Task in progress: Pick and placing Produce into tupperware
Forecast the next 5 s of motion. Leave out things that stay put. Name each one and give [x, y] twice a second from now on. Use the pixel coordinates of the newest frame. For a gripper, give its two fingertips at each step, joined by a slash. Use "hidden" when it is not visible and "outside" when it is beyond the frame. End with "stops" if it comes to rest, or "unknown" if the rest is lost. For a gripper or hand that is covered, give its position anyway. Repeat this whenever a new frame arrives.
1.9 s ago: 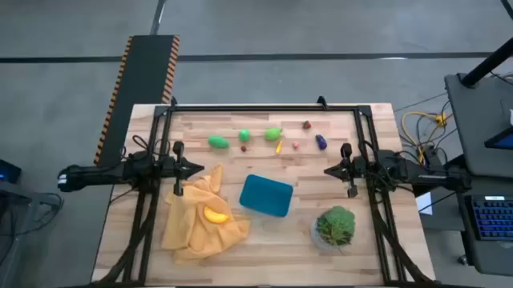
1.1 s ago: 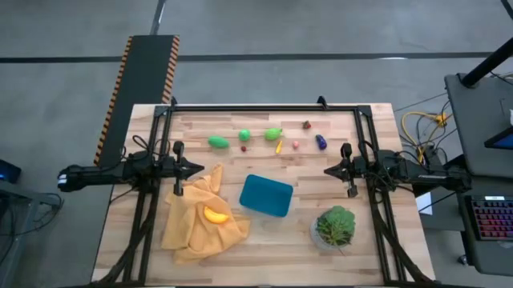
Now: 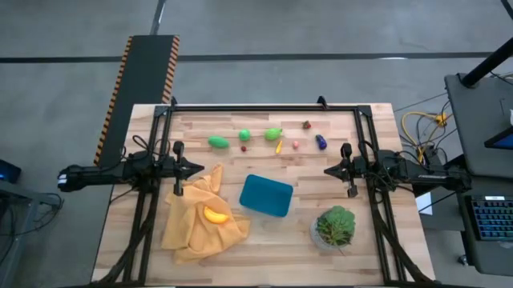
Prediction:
robot's left gripper: [203, 168]/[203, 168] [203, 168]/[203, 168] [203, 168]/[203, 168] [203, 168]/[203, 168] [203, 168]/[203, 168] [203, 168]/[203, 168] [203, 168]/[203, 168] [202, 162]/[202, 163] [198, 153]/[198, 163] [196, 140]/[199, 149] [198, 142]/[201, 151]
robot's right gripper: [324, 171]/[324, 171] [324, 171]/[324, 171] [324, 171]/[324, 171] [324, 171]/[324, 171] [324, 171]/[324, 171] [324, 169]/[324, 169] [324, 169]/[324, 169] [327, 164]/[327, 163] [326, 152]/[328, 142] [328, 136]/[334, 128] [315, 124]/[328, 115]

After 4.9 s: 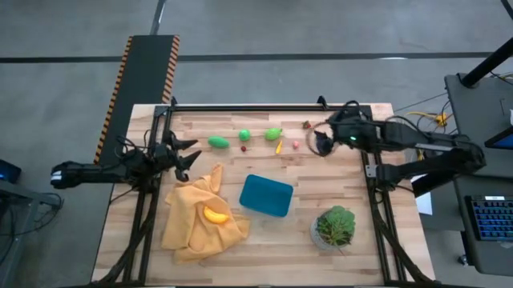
robot's right gripper: [315, 130]/[326, 120] [319, 126]/[332, 119] [320, 135]/[333, 129] [317, 142]/[329, 137] [316, 146]/[327, 140] [319, 143]/[329, 138] [320, 144]/[329, 139] [321, 144]/[327, 140] [322, 143]/[328, 140] [323, 142]/[328, 139] [318, 144]/[323, 141]

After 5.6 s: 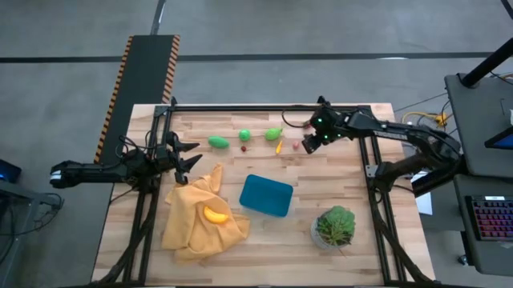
purple toy eggplant: hidden hidden [288, 162] [281, 178] [279, 187] [278, 192] stops
robot's right gripper: [306, 143]/[311, 140] [295, 144]/[298, 140] [286, 166]/[287, 161] [279, 182]/[280, 176] [274, 190]/[277, 184] [275, 193]/[277, 187] [277, 194]/[279, 188] [278, 195]/[280, 189] [277, 196]/[280, 188] [269, 194]/[271, 187] [257, 179]/[258, 170]

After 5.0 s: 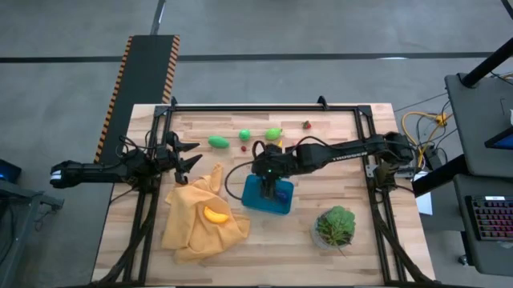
robot's right gripper: [257, 179]/[258, 170] [260, 152]/[263, 142] [288, 124]/[292, 116] [308, 113]/[313, 106] [303, 118]/[306, 113] [301, 119]/[304, 114] [302, 126]/[305, 121] [301, 129]/[304, 124] stops

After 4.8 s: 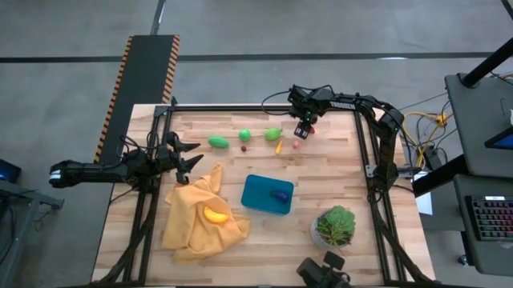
robot's right gripper: [304, 128]/[307, 123] [306, 129]/[308, 124] [307, 127]/[307, 126] [307, 127]/[307, 127] [308, 127]/[308, 127] [300, 127]/[300, 127] [293, 125]/[293, 125] [286, 140]/[286, 140] [282, 160]/[282, 160] [280, 172]/[280, 172] [281, 182]/[281, 182]

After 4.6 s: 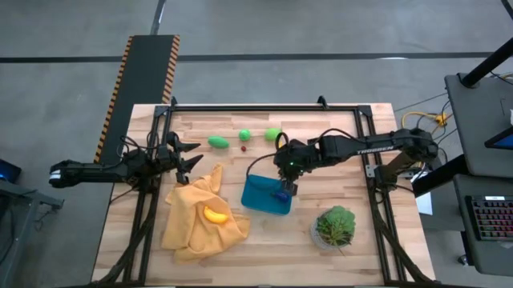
robot's right gripper: [280, 173]/[280, 173] [281, 183]/[281, 183] [280, 186]/[280, 186] [280, 188]/[280, 188] [280, 188]/[280, 188] [280, 189]/[280, 187] [276, 188]/[276, 184] [270, 183]/[270, 174] [279, 145]/[285, 133] [286, 135]/[294, 127] [292, 143]/[300, 136]

